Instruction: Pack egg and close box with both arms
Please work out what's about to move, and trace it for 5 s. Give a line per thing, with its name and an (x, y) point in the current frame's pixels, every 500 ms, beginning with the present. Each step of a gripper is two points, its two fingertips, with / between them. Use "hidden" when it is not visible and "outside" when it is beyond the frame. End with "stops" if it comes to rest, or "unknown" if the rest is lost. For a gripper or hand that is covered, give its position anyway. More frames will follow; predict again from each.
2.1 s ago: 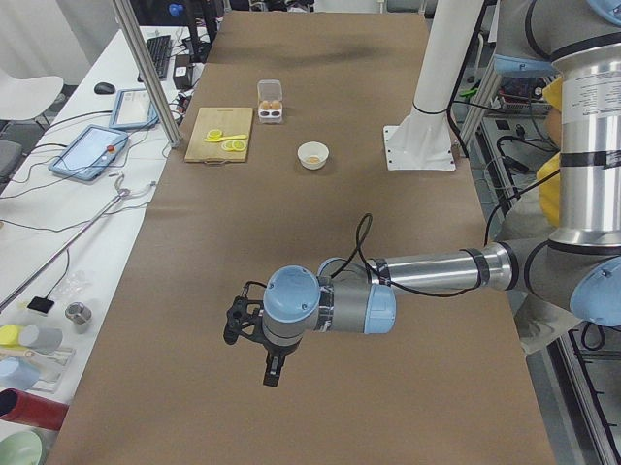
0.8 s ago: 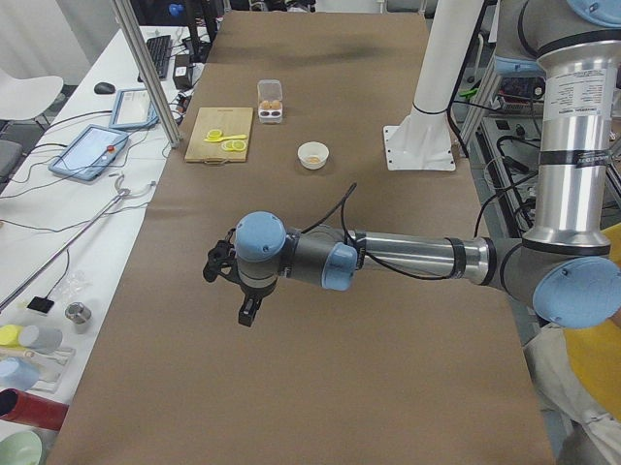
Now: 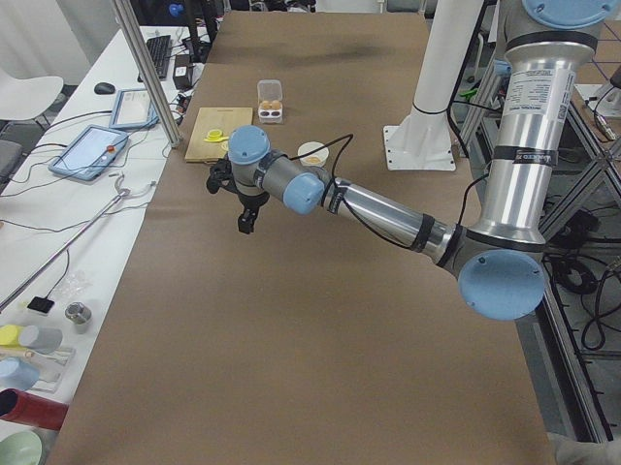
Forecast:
robot's left gripper: (250, 229)/(263, 202) (260, 191)/(271, 168) (272, 171)/(281, 150) (284, 158)/(290, 138) (296, 155)/(298, 134) (301, 149)/(302, 132) (303, 151)/(304, 135) (305, 158)/(306, 142) (309, 160)/(310, 144) stops

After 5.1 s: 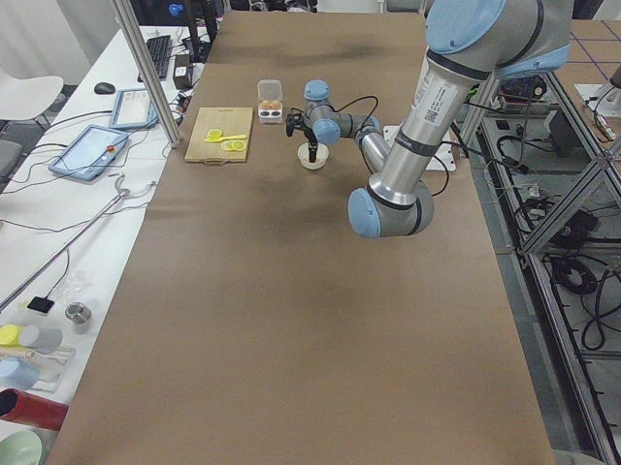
brown egg: (312, 159) (312, 159) (313, 159) (313, 159) (313, 158) (314, 158) (315, 156) (314, 152) (312, 147) (308, 140) (296, 125)
robot's left gripper: (312, 162)/(313, 147) (313, 163)/(314, 148) (316, 166)/(317, 151) (316, 165)/(317, 151) (316, 163)/(317, 151) (316, 163)/(316, 151) (315, 163)/(316, 152) (315, 161)/(315, 152) (312, 159)/(313, 151) (306, 146)/(308, 137) (294, 126)/(295, 117)

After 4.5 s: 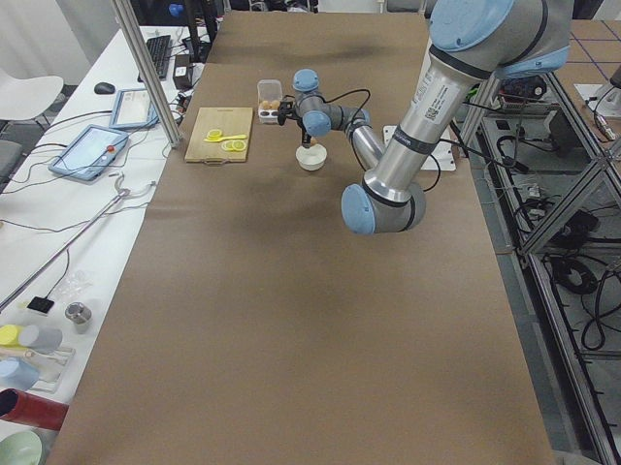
brown egg: (310, 141) (298, 127) (285, 112) (278, 105) (274, 105) (280, 107) (285, 106) (279, 102) (270, 101) (271, 103) (272, 106)
robot's left gripper: (307, 148)/(309, 138) (295, 128)/(297, 118) (282, 115)/(283, 105) (273, 107)/(275, 98) (268, 106)/(270, 97) (278, 112)/(279, 103) (287, 111)/(289, 103) (279, 105)/(280, 97) (269, 105)/(270, 97) (266, 109)/(266, 101) (267, 110)/(267, 102)

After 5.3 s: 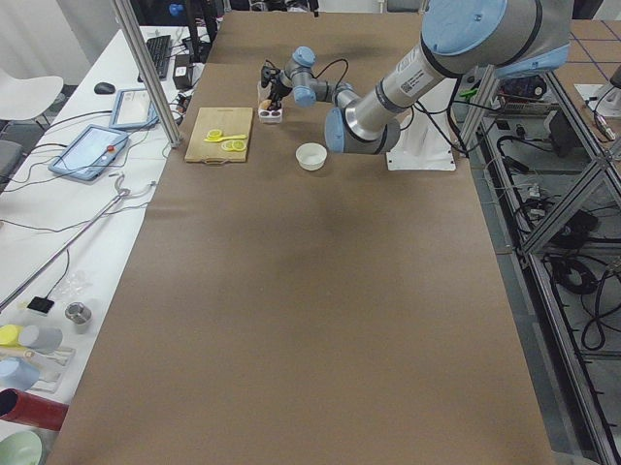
robot's left gripper: (269, 110)/(269, 102) (269, 111)/(269, 102) (270, 113)/(270, 97) (274, 107)/(274, 91) (276, 120)/(279, 104) (277, 142)/(284, 126) (280, 179)/(290, 162) (286, 214)/(299, 194) (295, 230)/(307, 208) stops
robot's right gripper: (317, 17)/(313, 11) (317, 17)/(313, 11) (317, 17)/(313, 11) (317, 17)/(313, 11) (317, 17)/(313, 11) (314, 19)/(310, 13) (306, 28)/(302, 23) (298, 39)/(294, 38) (289, 55)/(288, 55) (282, 71)/(282, 71) (276, 81)/(275, 81)

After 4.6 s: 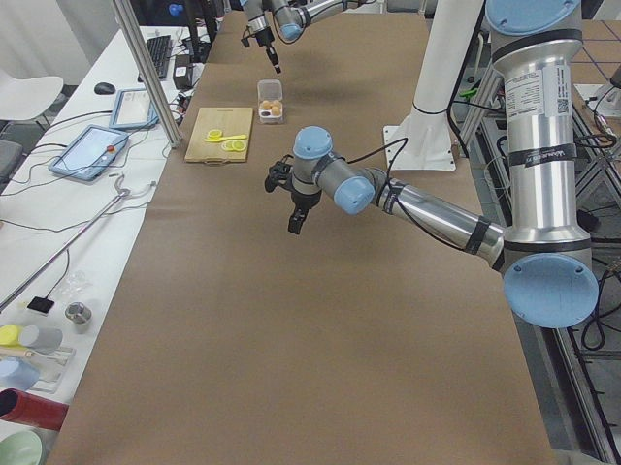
robot's left gripper: (296, 233)/(308, 209) (296, 233)/(308, 210) (296, 233)/(308, 209) (296, 234)/(308, 210) (293, 255)/(308, 232) (296, 274)/(310, 248) (291, 281)/(303, 252) (281, 299)/(290, 265) (274, 310)/(281, 275) (270, 310)/(278, 274) (269, 310)/(276, 274)
robot's right gripper: (280, 74)/(280, 73) (275, 83)/(275, 83) (272, 87)/(272, 87) (265, 89)/(265, 89) (259, 75)/(259, 75) (258, 55)/(257, 53) (268, 40)/(265, 36) (275, 32)/(272, 26) (282, 11)/(279, 3) (299, 6)/outside (312, 7)/outside

